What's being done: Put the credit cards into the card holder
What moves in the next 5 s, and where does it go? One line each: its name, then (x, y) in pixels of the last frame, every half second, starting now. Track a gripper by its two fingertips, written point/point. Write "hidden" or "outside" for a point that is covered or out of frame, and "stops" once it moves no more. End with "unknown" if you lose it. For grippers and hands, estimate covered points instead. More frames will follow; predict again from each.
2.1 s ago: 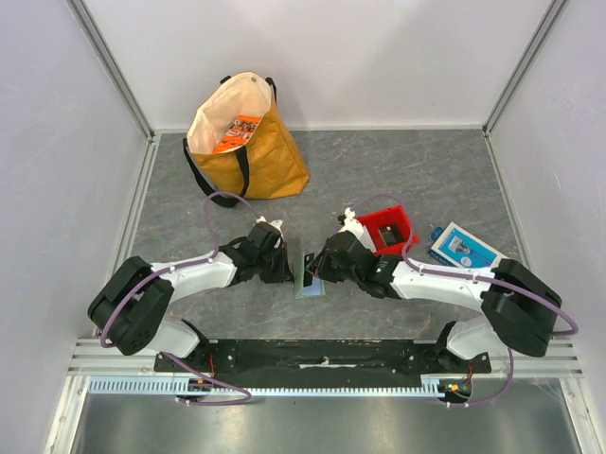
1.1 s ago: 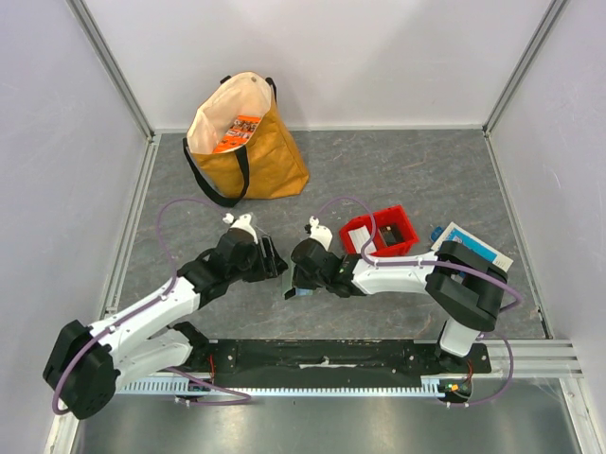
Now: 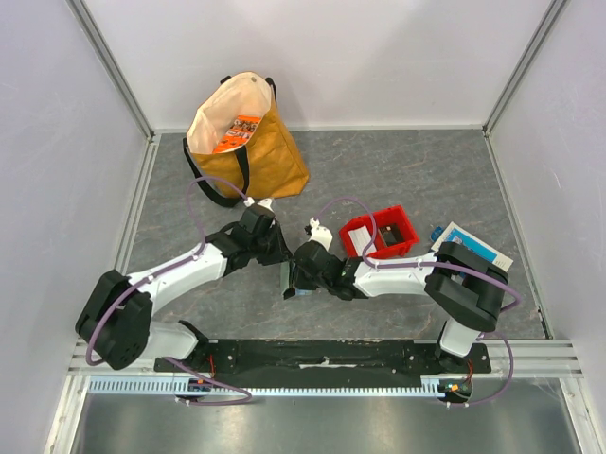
green card holder: (298, 279) (295, 288) (292, 296) (292, 296) (293, 297) (294, 297) (296, 295) (299, 294) stops
black credit card: (293, 274) (300, 273) (308, 272) (317, 277) (320, 285) (314, 288) (295, 290) (306, 293) (309, 292) stops
robot's left gripper: (290, 257)/(291, 256) (275, 265)/(275, 265) (267, 284)/(267, 284) (267, 284)/(267, 284) (267, 285)/(267, 285) (269, 285)/(269, 285) (273, 283)/(273, 283) stops
robot's right gripper: (291, 278)/(291, 278) (305, 270)/(305, 270) (310, 268)/(310, 268) (318, 274)/(318, 274) (320, 283)/(320, 283) (312, 286)/(312, 286) (294, 287)/(294, 287) (311, 289)/(311, 289) (308, 290)/(308, 290) (311, 286)/(311, 286) (309, 285)/(309, 285)

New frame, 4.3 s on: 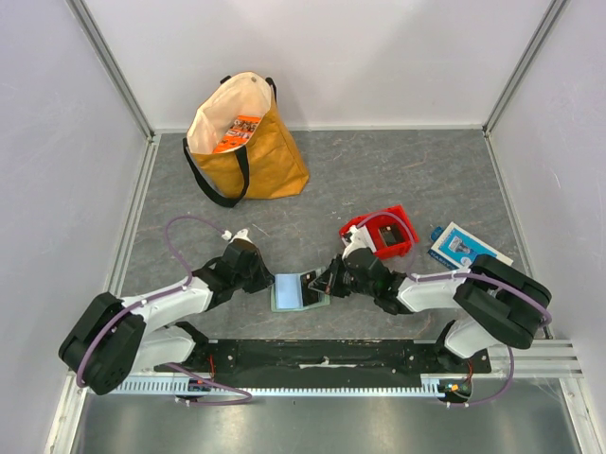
black credit card: (310, 288) (309, 288) (311, 286) (311, 287) (309, 286) (308, 287) (306, 288) (303, 289) (300, 290) (299, 290) (292, 291)
robot's right gripper: (310, 285)/(310, 285) (309, 285)/(309, 285) (312, 283)/(312, 283) (310, 285)/(310, 285) (309, 283)/(309, 283) (306, 283)/(306, 283) (307, 286)/(307, 286) (303, 287)/(303, 287) (297, 288)/(299, 289) (295, 286)/(307, 288) (293, 290)/(300, 291)

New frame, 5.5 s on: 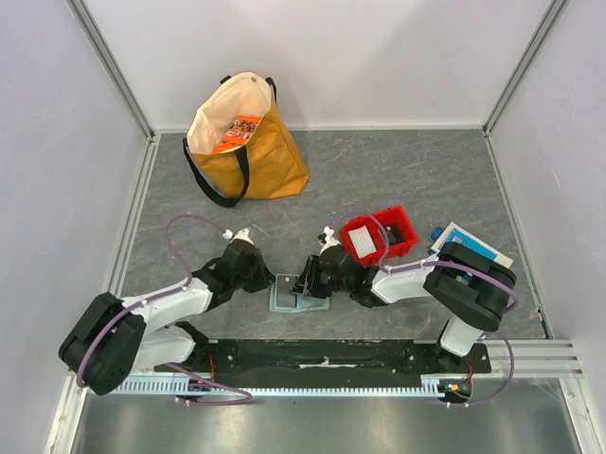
black credit card: hidden hidden hidden hidden hidden hidden (372, 236) (373, 235) (377, 233) (363, 220) (317, 261)
robot's right gripper: (290, 291)/(296, 291) (320, 236)/(339, 237) (362, 228)/(385, 231) (357, 230)/(378, 234) (354, 234)/(372, 238) (356, 232)/(368, 234) (365, 231)/(367, 232) (371, 233)/(373, 233) (376, 232)/(376, 232) (360, 220)/(360, 220) (306, 275)/(306, 275)

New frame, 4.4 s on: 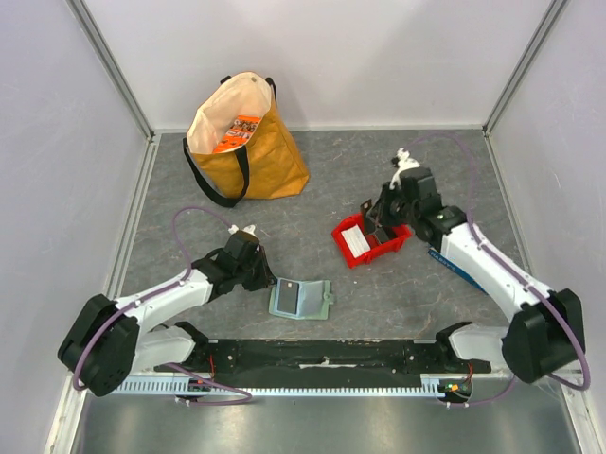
black credit card: (288, 297) (287, 299) (287, 301) (286, 301) (286, 301) hidden hidden hidden (305, 304) (306, 302) hidden
black credit card: (368, 216) (322, 256) (289, 280) (284, 283) (283, 284) hidden hidden hidden (302, 295) (300, 296) (299, 300)
robot's left gripper: (277, 282)/(277, 282) (277, 283)/(277, 283) (275, 284)/(275, 284) (275, 284)/(275, 284) (275, 284)/(275, 284) (275, 284)/(275, 284) (274, 283)/(274, 283) (273, 284)/(273, 284) (268, 293)/(268, 293) stops
robot's right gripper: (368, 214)/(368, 214) (310, 272)/(310, 272) (290, 275)/(290, 275) (285, 279)/(285, 279) (284, 280)/(284, 280) (285, 282)/(285, 282) (282, 285)/(282, 285) (301, 287)/(301, 287) (304, 291)/(304, 291) (300, 291)/(300, 291) (301, 297)/(301, 297)

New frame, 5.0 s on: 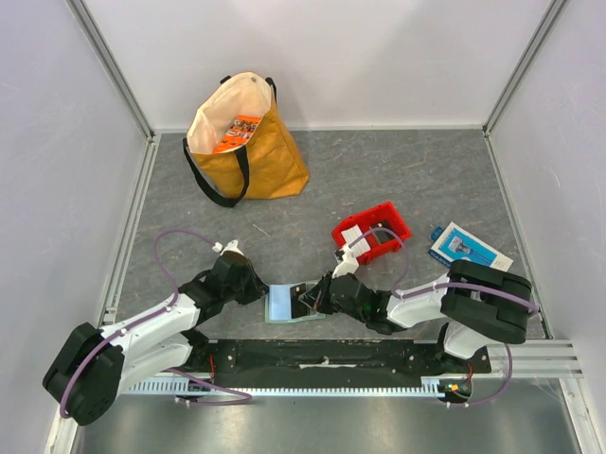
green card holder: (295, 303) (294, 302) (293, 302) (293, 302) (293, 303) (292, 303) (291, 303) (291, 303) (293, 297) (295, 290) (296, 289)
black credit card: hidden hidden hidden hidden (306, 302) (305, 302) (305, 302) (304, 302) (306, 296) (308, 290) (309, 289)
black credit card: (299, 301) (297, 300) (294, 300) (289, 301) (285, 302) (282, 302) (280, 302) (278, 302) (280, 297) (282, 290) (283, 288)
robot's left gripper: (269, 290)/(269, 290) (269, 289)/(269, 289) (268, 289)/(268, 289) (268, 289)/(268, 289) (267, 289)/(267, 289) (266, 288)/(266, 288) (264, 291)/(264, 291) (264, 289)/(264, 289) (266, 285)/(266, 285) (269, 277)/(269, 277) (270, 275)/(270, 275)
robot's right gripper: (300, 297)/(300, 297) (297, 297)/(297, 297) (294, 297)/(294, 297) (287, 295)/(299, 298) (283, 297)/(295, 298) (283, 301)/(288, 301) (281, 300)/(289, 301) (317, 232)/(338, 233) (346, 225)/(368, 226) (341, 234)/(362, 234) (343, 233)/(360, 233)

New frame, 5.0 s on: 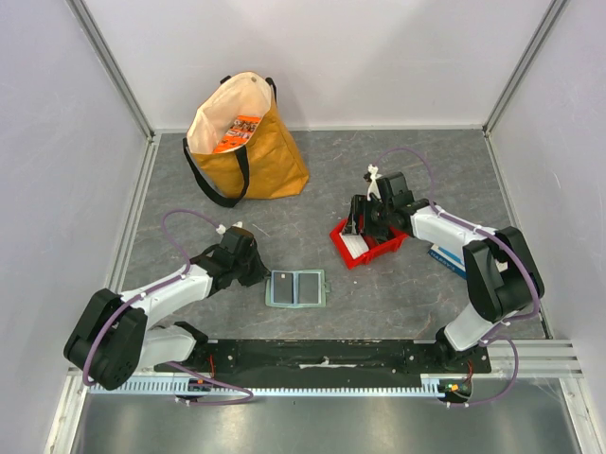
black credit card: hidden hidden hidden (368, 235) (377, 211) (338, 235) (298, 262) (279, 276) stops
robot's right gripper: (344, 232)/(360, 233) (356, 230)/(359, 230) (364, 230)/(364, 230) (367, 237)/(367, 237) (374, 209)/(374, 209) (305, 257)/(305, 257) (279, 270)/(279, 270) stops

